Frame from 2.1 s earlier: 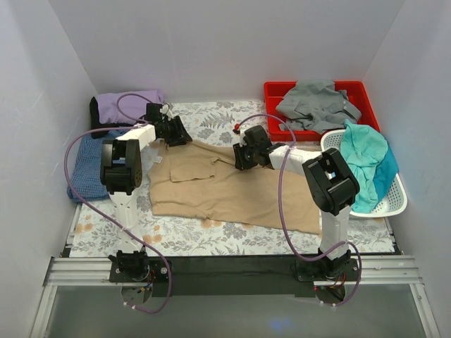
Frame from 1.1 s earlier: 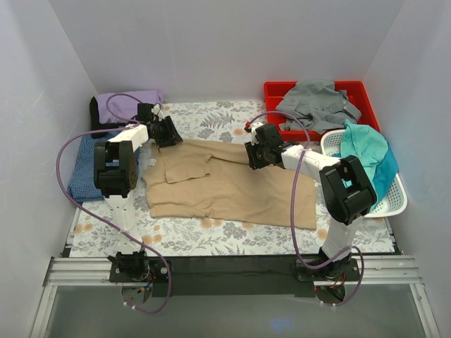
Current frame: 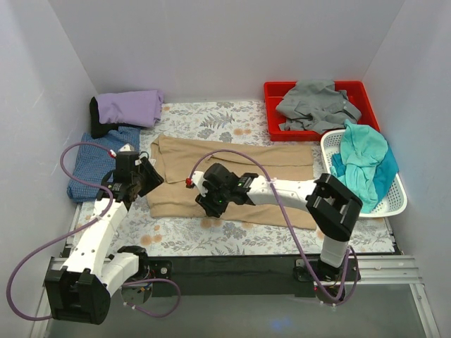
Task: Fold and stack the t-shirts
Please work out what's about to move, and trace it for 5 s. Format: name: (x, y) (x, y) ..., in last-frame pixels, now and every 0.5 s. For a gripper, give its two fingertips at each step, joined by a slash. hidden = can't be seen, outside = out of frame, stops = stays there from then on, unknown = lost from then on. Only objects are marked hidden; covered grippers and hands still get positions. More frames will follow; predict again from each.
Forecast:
robot's left gripper: (159, 183)/(162, 175) (154, 189)/(157, 178) (153, 191)/(156, 178) (153, 190)/(156, 177) (155, 189)/(159, 176) (158, 187)/(162, 175) (146, 187)/(149, 172) (144, 187)/(147, 172) (145, 187)/(148, 173) (149, 189)/(153, 175) (163, 180)/(168, 169)
robot's right gripper: (208, 214)/(211, 207) (192, 216)/(194, 208) (193, 222)/(195, 214) (193, 212)/(193, 212) (197, 190)/(197, 190) (193, 190)/(195, 184) (188, 215)/(190, 209) (188, 216)/(190, 210) (188, 212)/(189, 209) (190, 205)/(190, 205) (190, 180)/(190, 180)

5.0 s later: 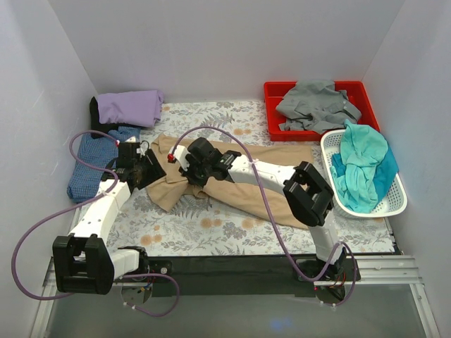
robot's left gripper: (159, 181)/(165, 169) (180, 186)/(185, 176) (180, 198)/(186, 187) (166, 193)/(171, 181) (169, 202)/(173, 190) (167, 202)/(169, 193) (166, 191)/(166, 191) (159, 176)/(159, 176) (151, 171)/(152, 167) (151, 157)/(154, 144) (162, 173)/(165, 161)
robot's right gripper: (190, 182)/(190, 182) (191, 180)/(191, 180) (192, 177)/(192, 177) (193, 178)/(193, 178) (194, 179)/(194, 179) (195, 179)/(195, 179) (196, 180)/(196, 180) (196, 177)/(196, 177) (197, 174)/(198, 173) (211, 169)/(213, 165) (200, 174)/(204, 169)

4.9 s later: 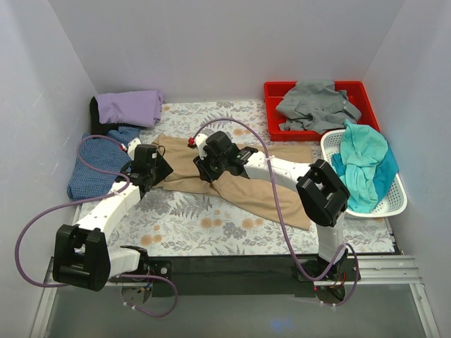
robot's left gripper: (163, 175)/(166, 163) (168, 182)/(171, 170) (168, 189)/(170, 175) (167, 188)/(170, 175) (162, 178)/(165, 165) (163, 177)/(166, 164) (176, 180)/(178, 173) (175, 170)/(175, 170) (176, 144)/(176, 144) (182, 131)/(182, 131) (183, 135)/(186, 128)
robot's right gripper: (201, 177)/(205, 173) (206, 192)/(212, 188) (203, 189)/(209, 186) (206, 185)/(206, 185) (198, 167)/(198, 167) (202, 149)/(202, 149) (204, 152)/(204, 152) (206, 156)/(206, 156) (207, 155)/(207, 155) (211, 152)/(215, 150) (215, 148)/(219, 146)

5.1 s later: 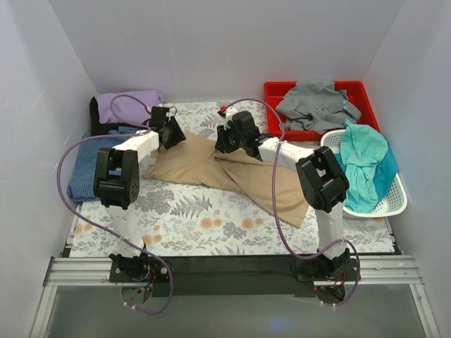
robot's left gripper: (181, 142)/(184, 135) (161, 160)/(165, 151) (154, 168)/(159, 161) (153, 171)/(158, 165) (154, 169)/(155, 168) (166, 179)/(169, 174) (160, 184)/(164, 179) (157, 185)/(161, 180) (160, 189)/(160, 189) (151, 191)/(151, 191) (149, 189)/(149, 189)
robot's right gripper: (216, 146)/(220, 144) (221, 167)/(225, 164) (222, 177)/(226, 175) (228, 181)/(228, 181) (234, 190)/(235, 190) (230, 188)/(233, 186) (230, 187)/(233, 185) (230, 184)/(233, 182) (246, 185)/(250, 183) (263, 187)/(267, 184) (266, 182)/(270, 180)

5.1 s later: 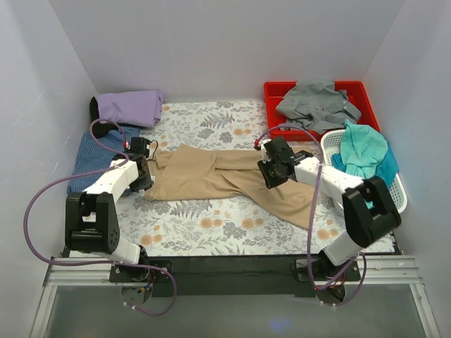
robot's left gripper: (143, 191)/(146, 188) (177, 169)/(180, 165) (189, 173)/(191, 169) (189, 173)/(192, 170) (189, 173)/(192, 169) (188, 174)/(191, 170) (187, 174)/(190, 170) (186, 174)/(190, 170) (182, 176)/(185, 173) (179, 179)/(182, 176) (176, 181)/(179, 178)
robot's right gripper: (267, 185)/(273, 182) (286, 201)/(296, 202) (301, 217)/(311, 222) (310, 225)/(320, 231) (307, 219)/(318, 225) (306, 220)/(312, 224) (306, 223)/(310, 226) (307, 222)/(307, 222) (310, 201)/(310, 201) (320, 187)/(320, 187) (321, 173)/(321, 173)

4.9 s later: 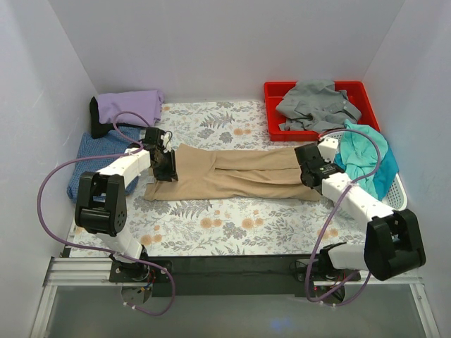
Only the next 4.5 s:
tan t-shirt: (232, 174) (232, 174) (232, 174) (231, 174) (227, 177) (219, 181) (222, 186) (226, 192) (228, 193) (225, 189)
robot's left gripper: (177, 181)/(180, 178) (174, 182)/(177, 179) (184, 178)/(187, 174) (184, 186)/(187, 182) (168, 172)/(170, 169) (178, 148)/(180, 145) (192, 137)/(195, 134) (220, 131)/(224, 127) (225, 128)/(230, 124) (203, 153)/(207, 149)
robot's right gripper: (322, 177)/(322, 177) (312, 169)/(326, 172) (291, 164)/(305, 165) (285, 171)/(298, 171) (282, 188)/(295, 189) (259, 210)/(272, 208) (254, 224)/(267, 220) (238, 237)/(250, 230) (235, 222)/(247, 212) (245, 219)/(258, 208)

